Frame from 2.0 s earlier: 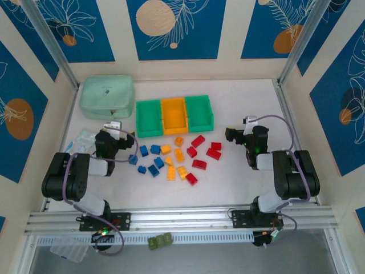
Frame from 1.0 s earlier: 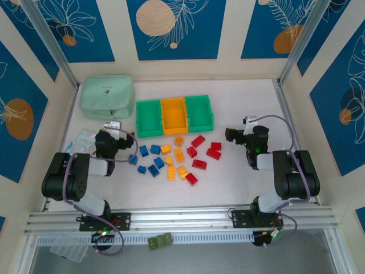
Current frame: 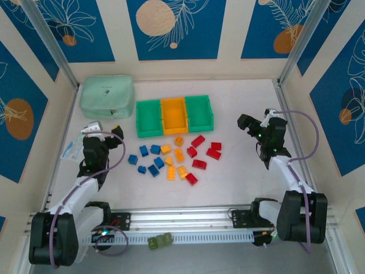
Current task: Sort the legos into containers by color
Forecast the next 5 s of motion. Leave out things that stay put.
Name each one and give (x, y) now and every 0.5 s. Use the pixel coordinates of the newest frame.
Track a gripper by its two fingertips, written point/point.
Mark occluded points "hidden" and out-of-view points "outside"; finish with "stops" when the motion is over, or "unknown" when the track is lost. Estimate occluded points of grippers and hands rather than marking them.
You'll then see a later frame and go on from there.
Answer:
rounded yellow lego block: (179, 141) (179, 141) (179, 141) (179, 141) hidden hidden hidden hidden hidden hidden (168, 132)
robot's left gripper: (96, 132)/(115, 127) (106, 138)/(124, 131) (137, 143)/(155, 142) (161, 137)/(177, 141) (172, 137)/(186, 144) (175, 140)/(184, 145) (175, 139)/(182, 142) (171, 132)/(180, 136) (176, 137)/(184, 142) (177, 139)/(182, 141) (165, 120)/(171, 122)
robot's right gripper: (243, 117)/(259, 124) (225, 126)/(241, 133) (205, 140)/(221, 144) (198, 147)/(214, 149) (200, 144)/(216, 147) (202, 144)/(218, 147) (202, 144)/(217, 146) (196, 145)/(212, 145) (202, 143)/(218, 144) (203, 142)/(219, 144) (194, 145)/(210, 143)

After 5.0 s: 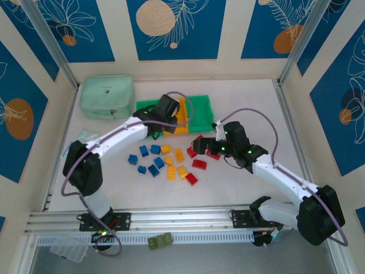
rounded yellow lego block: (168, 132) (149, 126) (148, 125) (146, 123) (145, 122) (145, 122) (145, 122) hidden (145, 122) hidden hidden
robot's left gripper: (166, 121)/(171, 123) (145, 118)/(155, 118) (151, 120)/(163, 120) (160, 151)/(173, 152) (165, 155)/(176, 157) (167, 159)/(174, 161) (166, 157)/(171, 158) (152, 126)/(158, 126) (150, 117)/(159, 116) (150, 119)/(162, 118) (163, 141)/(176, 142)
robot's right gripper: (194, 144)/(210, 143) (185, 144)/(201, 143) (193, 144)/(209, 144) (197, 153)/(213, 155) (200, 156)/(216, 158) (201, 156)/(218, 159) (202, 153)/(219, 156) (196, 146)/(213, 148) (192, 139)/(208, 142) (192, 137)/(209, 140) (193, 146)/(210, 150)

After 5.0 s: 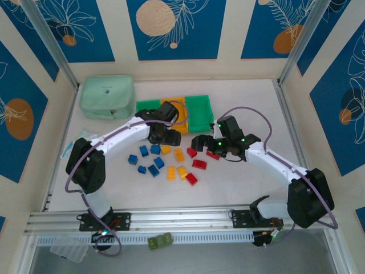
square yellow lego block: (166, 150) (166, 150) (167, 150) (168, 149) hidden hidden hidden hidden hidden (149, 113) (149, 113)
long yellow lego block: (179, 155) (179, 155) (179, 155) (179, 155) (179, 155) (179, 155) (179, 155) (179, 155) (179, 156) (179, 156) (168, 140)
robot's left gripper: (163, 141)/(175, 142) (161, 148)/(173, 149) (162, 149)/(174, 149) (163, 148)/(172, 148) (157, 139)/(165, 139) (148, 117)/(156, 116) (148, 119)/(159, 118) (164, 144)/(176, 143) (171, 154)/(183, 154) (176, 156)/(183, 156) (173, 147)/(178, 147)
robot's right gripper: (193, 146)/(210, 150) (194, 148)/(211, 153) (195, 147)/(211, 151) (196, 146)/(212, 151) (192, 142)/(209, 145) (183, 142)/(200, 144) (189, 141)/(205, 144) (197, 146)/(214, 150) (203, 145)/(220, 150) (205, 144)/(221, 150) (199, 147)/(216, 151)

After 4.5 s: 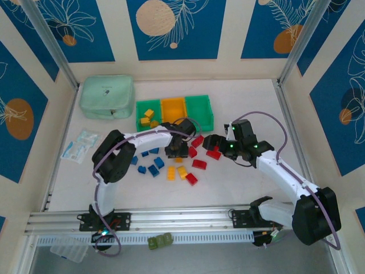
long yellow lego block: (179, 156) (168, 140) (157, 123) (153, 115) hidden (153, 117) (153, 117) (153, 117) (153, 117) hidden hidden
robot's left gripper: (176, 156)/(183, 156) (173, 146)/(178, 146) (151, 118)/(156, 117) (145, 112)/(155, 111) (150, 130)/(162, 128) (157, 161)/(169, 160) (166, 173)/(176, 173) (167, 174)/(174, 174) (166, 171)/(171, 171) (154, 133)/(160, 133) (147, 115)/(155, 114)
robot's right gripper: (205, 144)/(221, 150) (199, 147)/(215, 151) (187, 145)/(204, 147) (186, 141)/(203, 142) (188, 145)/(205, 147) (194, 162)/(210, 164) (195, 163)/(211, 165) (196, 161)/(212, 163) (195, 159)/(211, 161) (191, 147)/(207, 148) (188, 142)/(204, 143)

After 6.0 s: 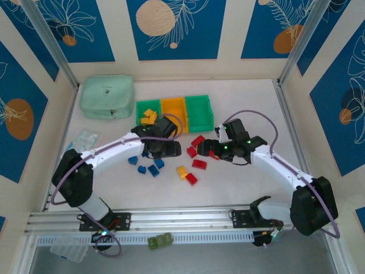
long yellow lego block: (182, 172) (182, 173) (181, 173) (178, 168) (162, 144) (144, 116) (143, 112) stops
robot's left gripper: (164, 154)/(177, 152) (173, 169)/(186, 168) (176, 172)/(187, 171) (177, 171)/(183, 171) (158, 134)/(164, 133) (146, 113)/(154, 111) (143, 115)/(156, 112) (139, 146)/(157, 142) (145, 169)/(164, 165) (146, 169)/(164, 164) (146, 167)/(164, 162)
robot's right gripper: (199, 151)/(216, 154) (207, 151)/(223, 157) (208, 151)/(224, 157) (206, 152)/(221, 157) (193, 151)/(209, 152) (189, 145)/(206, 146) (188, 149)/(206, 148) (191, 167)/(208, 162) (193, 182)/(208, 175) (188, 181)/(199, 175) (188, 177)/(194, 173)

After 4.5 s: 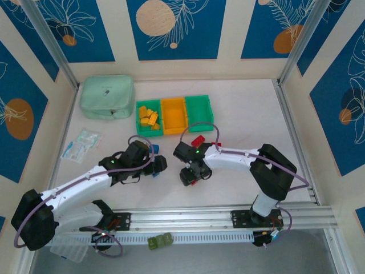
red lego block: (192, 179) (192, 179) (185, 147) (175, 122) (169, 119) stops
long red lego block: hidden hidden (199, 164) (199, 164) (199, 164) (199, 164) (199, 166) (198, 169) (195, 165) hidden (177, 120)
robot's left gripper: (146, 169)/(164, 164) (146, 167)/(164, 162) (139, 152)/(158, 146) (138, 139)/(156, 133) (140, 139)/(158, 134) (147, 151)/(165, 145) (151, 154)/(169, 147) (148, 155)/(166, 148) (147, 155)/(165, 148) (143, 147)/(162, 142) (141, 140)/(160, 134)
robot's right gripper: (188, 181)/(199, 175) (188, 177)/(194, 173) (182, 144)/(188, 142) (172, 116)/(181, 113) (179, 123)/(191, 120) (190, 150)/(204, 145) (188, 157)/(203, 152) (189, 170)/(201, 165) (196, 169)/(202, 166) (185, 139)/(191, 137) (177, 116)/(184, 115)

